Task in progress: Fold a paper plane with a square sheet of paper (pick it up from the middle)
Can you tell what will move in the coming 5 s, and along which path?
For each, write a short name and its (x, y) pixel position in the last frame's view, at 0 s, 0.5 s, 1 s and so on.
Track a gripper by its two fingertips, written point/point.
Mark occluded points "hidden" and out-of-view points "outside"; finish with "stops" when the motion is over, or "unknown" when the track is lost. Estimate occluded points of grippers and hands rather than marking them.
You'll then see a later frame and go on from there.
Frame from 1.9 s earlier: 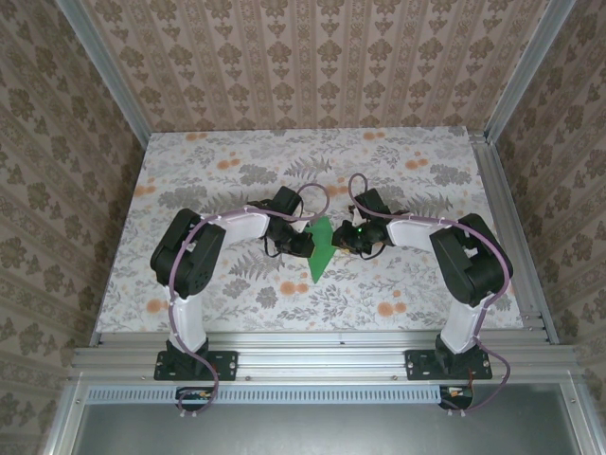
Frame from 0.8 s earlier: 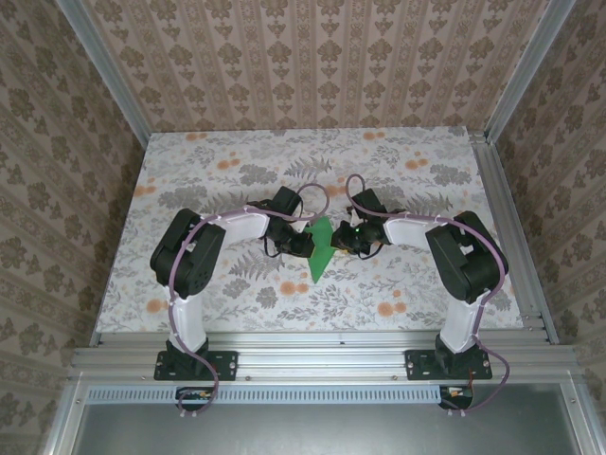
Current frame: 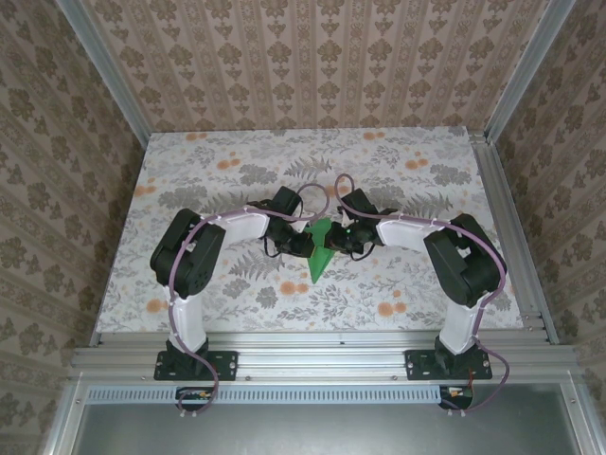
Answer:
robot's right gripper: (325, 246)/(329, 248) (322, 251)/(327, 254) (320, 254)/(325, 257) (323, 255)/(325, 256) (321, 253)/(324, 254) (322, 252)/(325, 253) (321, 252)/(322, 252) (316, 251)/(316, 252) (314, 251)/(314, 252) stops

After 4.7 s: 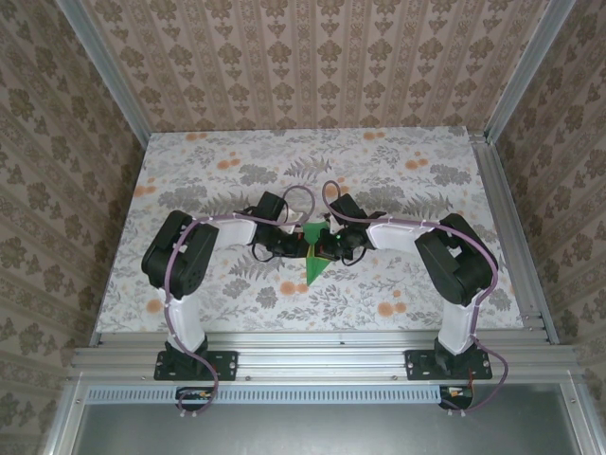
robot's right gripper: (315, 256)/(316, 256) (311, 256)/(314, 257) (309, 254)/(312, 255) (306, 254)/(310, 255) (305, 256)/(308, 257) stops

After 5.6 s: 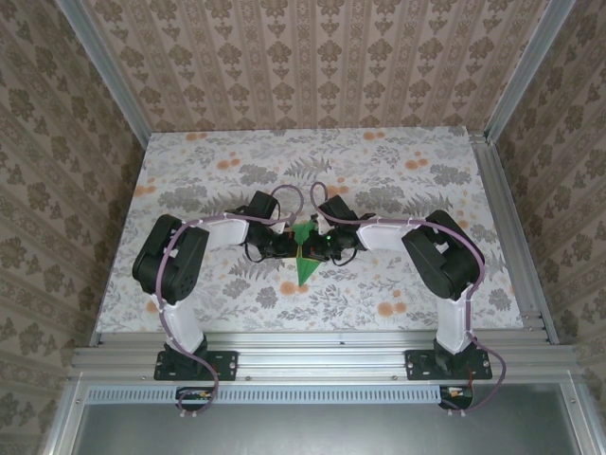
robot's left gripper: (296, 256)/(296, 256) (296, 255)/(296, 255) (296, 255)/(296, 255) (296, 255)/(296, 255) (296, 254)/(296, 254) (288, 240)/(288, 240) (282, 258)/(282, 258) (290, 272)/(294, 272) (294, 273)/(297, 273) stops

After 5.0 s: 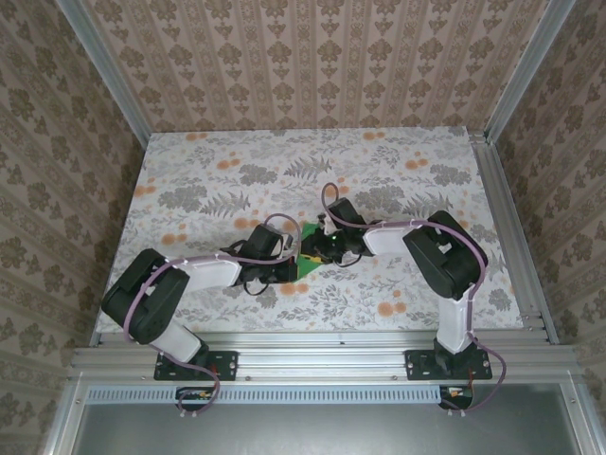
robot's left gripper: (295, 274)/(295, 274) (295, 272)/(295, 272) (295, 272)/(295, 272) (295, 272)/(295, 272) (295, 272)/(295, 272) (295, 272)/(297, 272) (294, 270)/(298, 270) (291, 270)/(295, 270) (291, 270)/(294, 270) (291, 270)/(294, 270) (293, 257)/(298, 258)
robot's right gripper: (300, 253)/(307, 257) (301, 245)/(307, 249) (294, 239)/(299, 242) (295, 238)/(300, 241) (300, 240)/(306, 243) (304, 243)/(310, 245) stops

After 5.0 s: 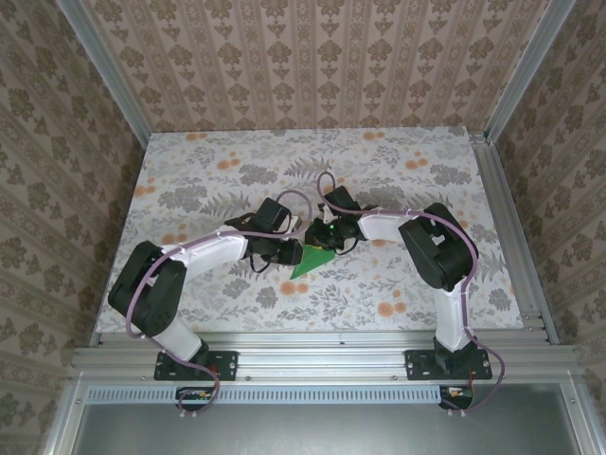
robot's left gripper: (293, 257)/(299, 258) (301, 267)/(302, 267) stops
robot's right gripper: (306, 243)/(311, 245) (306, 243)/(310, 245) (306, 243)/(310, 245) (306, 243)/(311, 245) (299, 243)/(304, 245) (301, 255)/(305, 257) (311, 247)/(314, 249) (324, 237)/(328, 239) (313, 231)/(317, 233) (305, 238)/(309, 240) (321, 230)/(324, 232)

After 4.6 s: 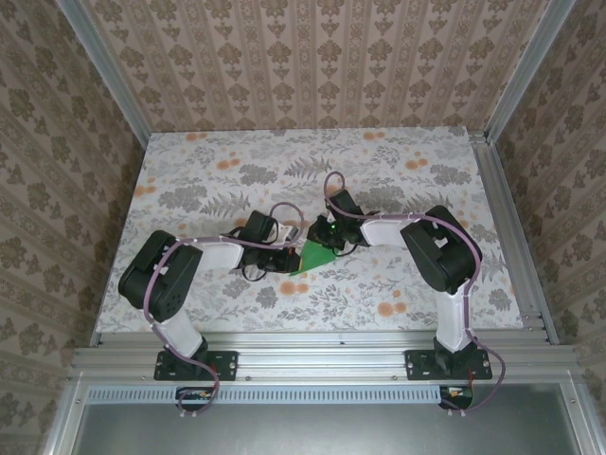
robot's left gripper: (299, 267)/(299, 267) (299, 266)/(300, 266) (299, 267)/(299, 267) (299, 267)/(299, 267) (299, 268)/(299, 268) (296, 274)/(296, 274) (291, 281)/(291, 281) (287, 284)/(288, 284) (298, 261)/(303, 262) stops
robot's right gripper: (310, 237)/(314, 239) (325, 227)/(328, 229) (341, 219)/(345, 221) (310, 228)/(313, 230) (304, 240)/(307, 242) (305, 241)/(308, 243) (305, 242)/(308, 243) (302, 239)/(306, 241) (308, 233)/(315, 237) (322, 238)/(331, 243) (318, 240)/(327, 246)

